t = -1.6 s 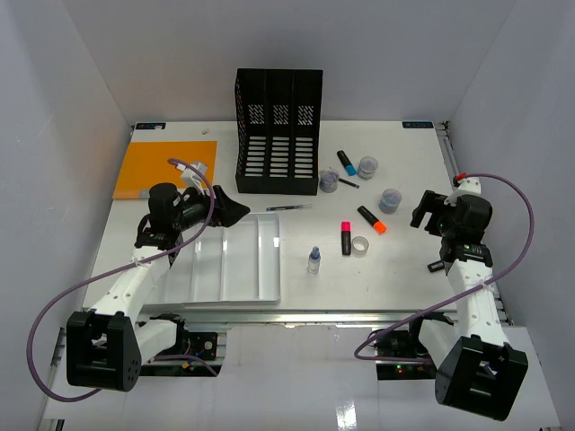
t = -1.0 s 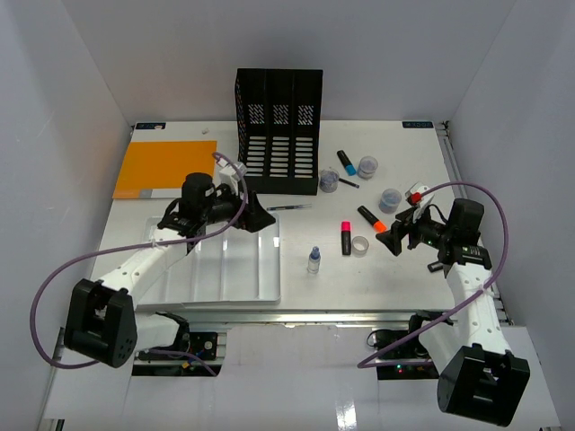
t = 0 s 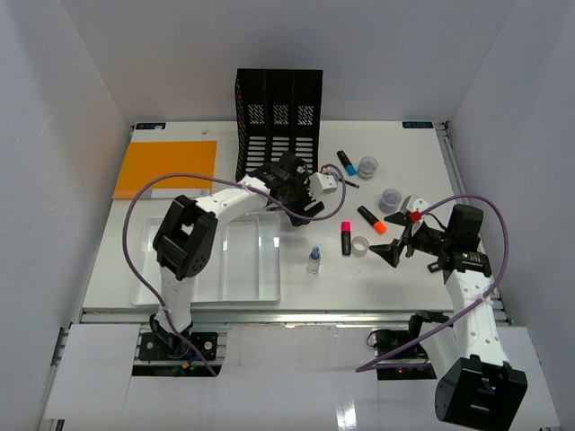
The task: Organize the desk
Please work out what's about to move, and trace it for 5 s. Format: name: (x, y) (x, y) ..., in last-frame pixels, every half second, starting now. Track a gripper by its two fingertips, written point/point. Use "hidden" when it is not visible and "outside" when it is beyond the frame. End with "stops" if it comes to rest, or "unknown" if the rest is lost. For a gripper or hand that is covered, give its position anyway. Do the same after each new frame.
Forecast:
blue pen with clear barrel: (288, 207) (288, 207) (288, 207) (288, 207) (288, 207) (288, 207) (288, 207) (296, 207) (298, 206) stops
robot's left gripper: (300, 202)/(308, 222) (296, 208)/(302, 223) (298, 213)/(298, 214) (301, 218)/(301, 218) (298, 188)/(307, 203) (294, 197)/(303, 212) (297, 204)/(301, 212) (294, 206)/(299, 214) (296, 207)/(297, 209) (304, 207)/(305, 209) (310, 203)/(312, 204)

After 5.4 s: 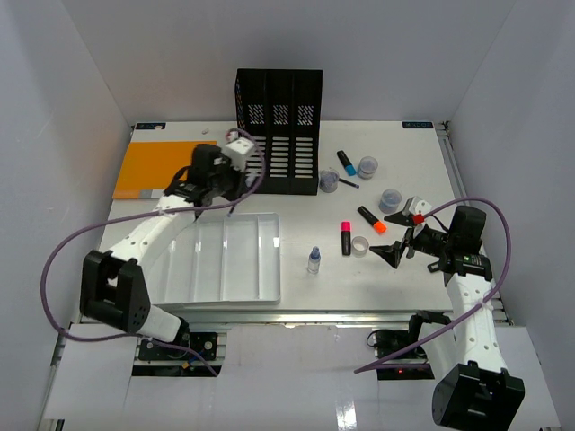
blue pen with clear barrel: (240, 197) (177, 235) (166, 249) (165, 252) (164, 252) (164, 252) (164, 252) (164, 252) (164, 252) hidden hidden
robot's left gripper: (245, 187)/(247, 188) (175, 210)/(177, 210) (162, 228)/(164, 229) (142, 232)/(167, 234) (169, 191)/(198, 192) (207, 216)/(226, 216) (204, 208)/(224, 212) (205, 207)/(225, 212) (206, 207)/(225, 211) (216, 210)/(230, 213) (265, 226)/(273, 227)
robot's right gripper: (369, 246)/(383, 218) (369, 247)/(382, 219) (368, 249)/(381, 219) (368, 249)/(381, 219) (368, 249)/(382, 221) (358, 212)/(372, 187) (349, 196)/(361, 178) (346, 192)/(356, 176) (349, 187)/(353, 183) (354, 195)/(355, 194) (364, 194)/(365, 193)

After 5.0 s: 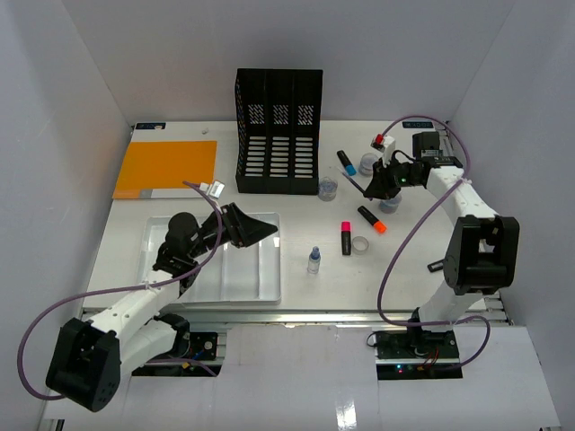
dark purple pen: (352, 182) (347, 196) (348, 208) (336, 208) (251, 204) hidden (154, 240) (154, 248) hidden hidden hidden
robot's left gripper: (268, 226)/(276, 226) (322, 202)/(333, 204) (345, 198)/(352, 199) (350, 200)/(352, 200) (256, 195)/(258, 195) (162, 223)/(164, 222) (148, 233)/(150, 233) (144, 242)/(161, 237) (155, 218)/(183, 208) (204, 222)/(223, 220) (211, 215)/(228, 219)
robot's right gripper: (363, 195)/(364, 194) (354, 210)/(355, 209) (353, 216)/(353, 215) (350, 223)/(354, 210) (363, 237)/(370, 217) (368, 239)/(376, 219) (369, 238)/(378, 218) (372, 236)/(382, 217) (375, 238)/(385, 218) (379, 244)/(389, 221) (391, 241)/(408, 222)

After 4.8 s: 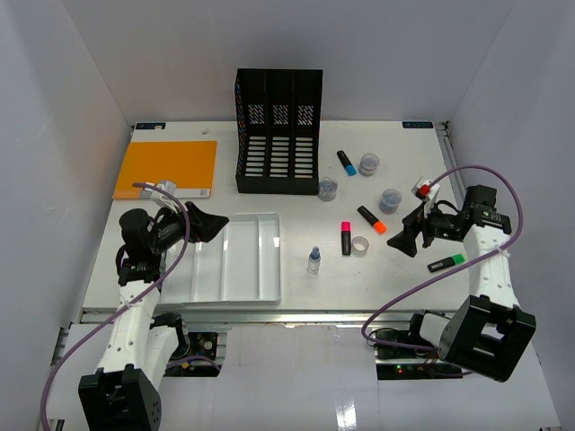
orange-capped highlighter: (372, 220) (372, 220) (372, 220) (372, 220) (372, 220) (372, 220) (370, 217) (361, 200) (348, 183) (338, 177) (320, 188)
robot's left gripper: (209, 215)/(227, 218) (212, 215)/(229, 219) (214, 217)/(230, 220) (215, 217)/(230, 220) (214, 216)/(230, 219) (213, 216)/(229, 217) (241, 220)/(251, 219) (265, 194)/(274, 188) (316, 168)/(327, 163) (329, 169)/(338, 165) (334, 173)/(337, 172)
robot's right gripper: (387, 241)/(402, 221) (401, 239)/(424, 225) (406, 252)/(421, 230) (368, 237)/(380, 217) (362, 214)/(377, 203) (364, 222)/(375, 214) (369, 221)/(375, 217) (356, 201)/(361, 196) (337, 181)/(342, 177) (332, 177)/(337, 172) (328, 188)/(334, 180)

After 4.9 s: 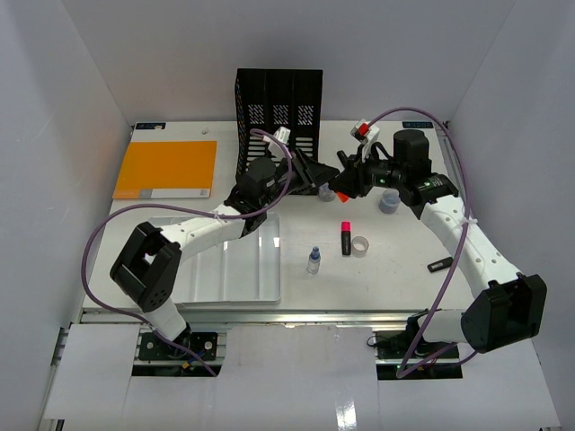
orange-capped highlighter: (334, 182) (279, 204) (224, 226) (183, 245) (187, 251) (189, 254) (189, 254) (189, 254) (189, 254) hidden hidden
blue-capped highlighter: (346, 163) (346, 163) (346, 163) (346, 163) (346, 163) (346, 163) (346, 163) (343, 164) (342, 169) (338, 183) (329, 195)
robot's left gripper: (334, 171)/(338, 170) (321, 187)/(324, 186) (215, 196)/(220, 195) (180, 235)/(184, 234) (173, 238)/(193, 237) (204, 221)/(230, 217) (221, 227)/(241, 223) (228, 229)/(246, 225) (242, 235)/(252, 227) (269, 225)/(276, 219) (302, 201)/(309, 196)
robot's right gripper: (328, 185)/(333, 180) (325, 204)/(336, 182) (357, 223)/(368, 202) (372, 226)/(384, 207) (372, 227)/(384, 210) (344, 178)/(362, 163) (335, 165)/(353, 155) (337, 169)/(349, 162) (340, 171)/(346, 168) (346, 172)/(352, 168) (321, 206)/(325, 201)

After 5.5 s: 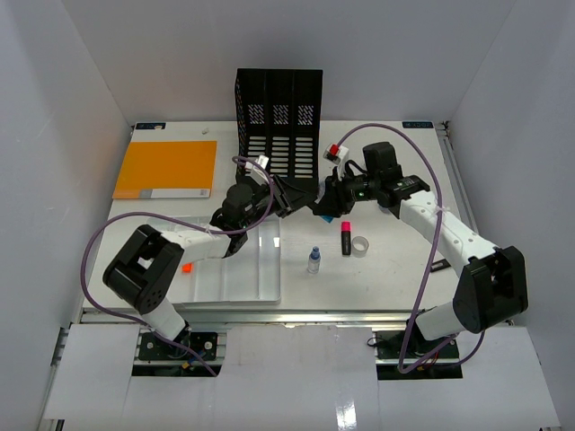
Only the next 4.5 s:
blue-capped highlighter: (318, 206) (283, 209) (247, 216) (208, 242) (188, 258) (190, 262) (190, 262) (190, 262) (190, 262) hidden
pink-capped highlighter: (346, 238) (346, 238) (346, 238) (346, 238) (346, 238) (346, 238) (346, 238) (345, 236) (345, 235) (340, 212)
robot's left gripper: (314, 198)/(316, 196) (308, 202)/(311, 201) (222, 206)/(228, 204) (181, 240)/(185, 240) (174, 244)/(193, 242) (187, 223)/(214, 218) (206, 231)/(229, 225) (213, 229)/(232, 223) (235, 229)/(248, 226) (274, 232)/(286, 234)
robot's right gripper: (313, 211)/(317, 206) (310, 218)/(321, 199) (338, 224)/(349, 202) (353, 229)/(365, 211) (354, 235)/(364, 216) (356, 243)/(369, 227) (336, 229)/(358, 219) (337, 234)/(353, 228) (339, 230)/(347, 227) (333, 203)/(340, 200)

